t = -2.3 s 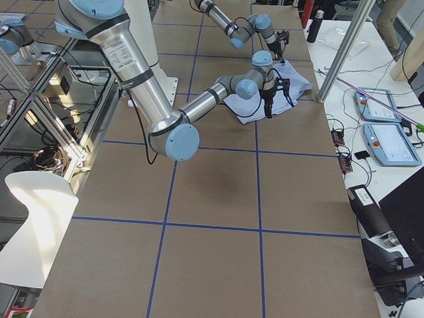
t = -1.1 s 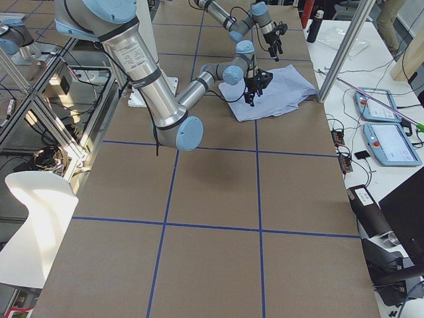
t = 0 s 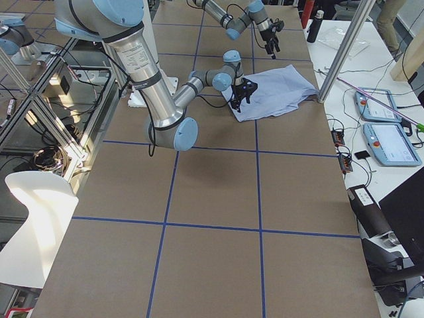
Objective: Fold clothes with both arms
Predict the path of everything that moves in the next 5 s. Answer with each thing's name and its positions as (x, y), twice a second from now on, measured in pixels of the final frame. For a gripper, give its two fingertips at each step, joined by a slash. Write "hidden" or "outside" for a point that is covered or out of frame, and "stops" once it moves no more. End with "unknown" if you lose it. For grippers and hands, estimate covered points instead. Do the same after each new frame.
light blue shirt: (269, 93) (269, 93) (269, 93) (269, 93) (269, 92) (267, 92) (262, 93) (258, 94) stops
robot's left gripper: (278, 53)/(274, 60) (278, 53)/(274, 60) (278, 53)/(274, 60) (278, 53)/(274, 60) (278, 53)/(273, 60) (277, 53)/(273, 60) (268, 53)/(264, 58) (258, 54)/(253, 58) stops
robot's right gripper: (248, 104)/(240, 112) (246, 107)/(238, 115) (245, 108)/(237, 115) (244, 108)/(237, 115) (241, 111)/(240, 112) (240, 105)/(240, 105) (223, 100)/(223, 100) (218, 97)/(218, 97) (236, 100)/(235, 100) (243, 103)/(239, 111) (241, 107)/(235, 119)

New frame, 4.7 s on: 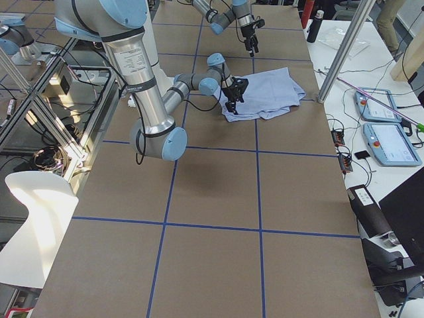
robot's left gripper: (257, 54)/(252, 58) (257, 54)/(253, 58) (257, 54)/(253, 58) (257, 54)/(253, 58) (257, 54)/(252, 58) (252, 57)/(248, 60) (228, 66)/(224, 68) (211, 73)/(209, 76) (210, 79)/(209, 82) stops
robot's right gripper: (242, 104)/(237, 115) (239, 109)/(233, 120) (237, 113)/(232, 121) (235, 115)/(232, 121) (233, 117)/(233, 117) (222, 109)/(222, 109) (218, 106)/(218, 106) stops

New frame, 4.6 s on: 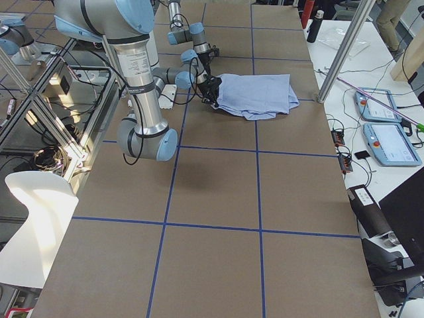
light blue shirt: (254, 95) (252, 95) (246, 95) (232, 93) (234, 94) (236, 95) (240, 95) (243, 95) stops
robot's left gripper: (210, 80)/(209, 84) (210, 82)/(209, 84) (207, 75)/(207, 75) (194, 56)/(194, 56) (205, 57)/(205, 57) (232, 62)/(232, 62) (245, 72)/(245, 72) (251, 76)/(250, 77) (256, 63)/(253, 69) (257, 36)/(251, 43) (261, 6)/(253, 14)
robot's right gripper: (217, 107)/(217, 107) (218, 106)/(217, 106) (210, 99)/(210, 99) (199, 88)/(198, 88) (211, 88)/(211, 88) (235, 92)/(235, 92) (255, 100)/(255, 100) (261, 104)/(260, 105) (267, 93)/(262, 102) (265, 100)/(262, 112) (256, 142)/(257, 158)

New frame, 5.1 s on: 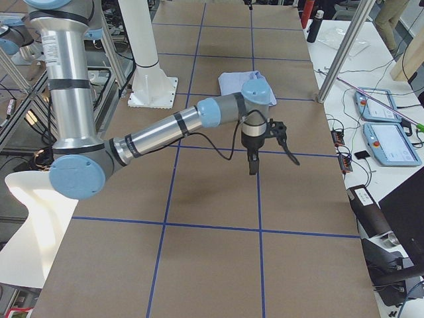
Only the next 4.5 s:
robot's left gripper: (260, 3)/(251, 11) (256, 4)/(249, 11) outside outside stops
robot's right gripper: (248, 158)/(251, 177) (212, 197)/(214, 220) (211, 202)/(210, 226) stops

